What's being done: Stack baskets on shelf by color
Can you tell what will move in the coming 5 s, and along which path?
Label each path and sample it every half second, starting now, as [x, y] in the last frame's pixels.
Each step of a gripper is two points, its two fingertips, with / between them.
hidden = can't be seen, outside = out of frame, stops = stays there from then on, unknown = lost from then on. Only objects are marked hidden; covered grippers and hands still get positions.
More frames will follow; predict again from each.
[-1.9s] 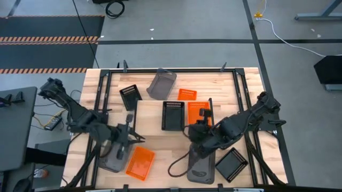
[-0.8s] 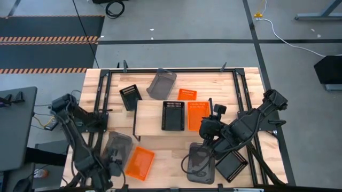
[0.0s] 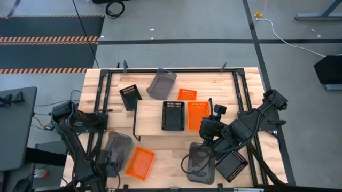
gray plastic basket: [115, 152] [116, 152] [113, 148] [114, 141] [125, 128] [136, 117] [141, 115] [146, 112] [148, 114] stops
robot's left gripper: [108, 165]/[106, 174] [109, 166]/[108, 171] [109, 167]/[109, 168] [105, 160]/[105, 161] [121, 151]/[121, 152] [135, 132]/[135, 132] [143, 123]/[143, 124] [143, 127]/[143, 127] [143, 133]/[143, 134] [146, 135]/[146, 135] [143, 133]/[143, 136]

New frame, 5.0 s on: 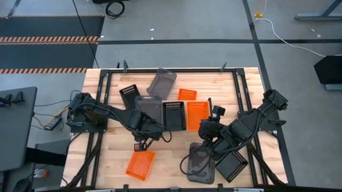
orange perforated basket: [141, 163] [141, 163] [141, 163] [141, 163] [141, 163] [141, 163] [141, 163] [144, 159] [146, 157] [150, 154] [150, 154]
robot's left gripper: [143, 133]/[143, 136] [142, 133]/[143, 136] [145, 133]/[145, 136] [145, 140]/[144, 144] [135, 168]/[133, 172] [133, 173]/[132, 177] [132, 178]/[131, 183] [135, 173]/[133, 181] [135, 167]/[132, 174] [138, 165]/[136, 171] [141, 162]/[138, 168]
robot's right gripper: [201, 123]/[202, 120] [201, 123]/[202, 120] [200, 123]/[201, 120] [202, 125]/[202, 122] [200, 127]/[201, 124] [193, 141]/[193, 138] stops

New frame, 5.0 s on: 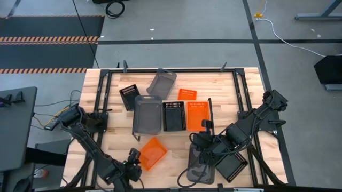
orange perforated basket: [150, 154] [149, 157] [150, 163] [160, 177] [163, 183] [165, 186] [166, 188] [168, 187] [169, 179] [165, 163] [175, 135]
robot's left gripper: [141, 162]/[138, 168] [141, 160]/[139, 164] [142, 171]/[142, 171] [148, 185]/[148, 185] outside outside outside outside [163, 183]/[159, 185] [158, 164]/[151, 171] [150, 149]/[145, 157]
robot's right gripper: [193, 143]/[194, 140] [193, 143]/[194, 140] [190, 145]/[191, 142] [189, 163]/[187, 160] [186, 179]/[183, 177] [182, 187]/[179, 185] outside/[175, 191] outside outside [178, 186]/[178, 186] [179, 152]/[179, 152]

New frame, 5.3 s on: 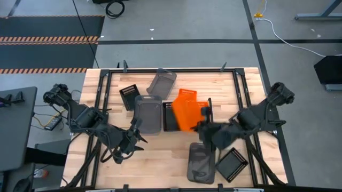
orange perforated basket: [187, 113] [200, 111] [199, 113] stops
gray plastic basket: [201, 163] [201, 163] [201, 163] [201, 163] [201, 163] [201, 163] [201, 163] [201, 163] [202, 163] [202, 161] [200, 156]
robot's left gripper: [147, 142]/[144, 149] [146, 133]/[144, 140] [146, 133]/[144, 140] [146, 133]/[144, 140] [145, 133]/[144, 140] [145, 133]/[144, 139] [145, 133]/[144, 139] [144, 132]/[142, 138] [142, 131]/[141, 137] [144, 133]/[143, 139] [148, 145]/[146, 150]
robot's right gripper: [191, 128]/[191, 128] [200, 123]/[200, 122] [198, 126]/[198, 125] [197, 128]/[197, 126] [195, 132]/[195, 128] [194, 148]/[194, 143] [197, 173]/[197, 168] [198, 189]/[199, 185] [210, 188]/[211, 183] [209, 182]/[210, 177] [212, 181]/[213, 176]

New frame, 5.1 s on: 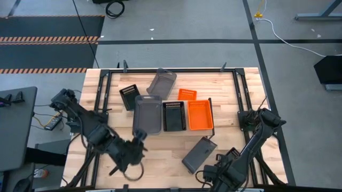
gray plastic basket: [199, 155] [199, 155] [196, 156] [185, 158] [181, 156] [181, 156] [180, 156] [180, 156] [172, 154] [166, 156] [158, 140]
robot's left gripper: [147, 152]/[144, 157] [156, 164]/[152, 168] [159, 162]/[155, 167] [158, 162]/[156, 167] [159, 166]/[156, 170] [166, 161]/[163, 166] [165, 161]/[162, 166] [164, 160]/[162, 164] [160, 165]/[160, 165] [148, 180]/[148, 180] [146, 157]/[146, 157]
robot's right gripper: [215, 179]/[216, 174] [205, 179]/[206, 174] [193, 165]/[193, 159] [181, 168]/[180, 163] [187, 168]/[186, 162] [189, 170]/[188, 164] [190, 173]/[189, 167] [187, 178]/[186, 171] [195, 173]/[194, 167] stops

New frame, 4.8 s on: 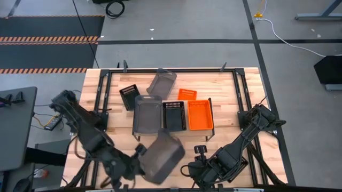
gray plastic basket: [161, 157] [152, 115] [143, 110] [144, 109] [144, 109] [147, 113] [151, 118] [151, 119] [152, 118] [153, 115] [148, 113]
robot's left gripper: [145, 173]/[145, 173] [146, 136]/[146, 137] [142, 130]/[142, 131] [140, 127]/[140, 128] [141, 126]/[141, 130] [141, 130]/[141, 131] [141, 137]/[141, 138] [142, 134]/[142, 137] [146, 136]/[145, 139] [148, 130]/[148, 134] [144, 133]/[144, 133]
robot's right gripper: [196, 173]/[195, 166] [195, 172]/[194, 165] [195, 172]/[194, 165] [194, 171]/[193, 164] [194, 171]/[193, 164] [194, 171]/[193, 164] [194, 171]/[193, 164] [193, 170]/[192, 163] [191, 167]/[190, 161] stops

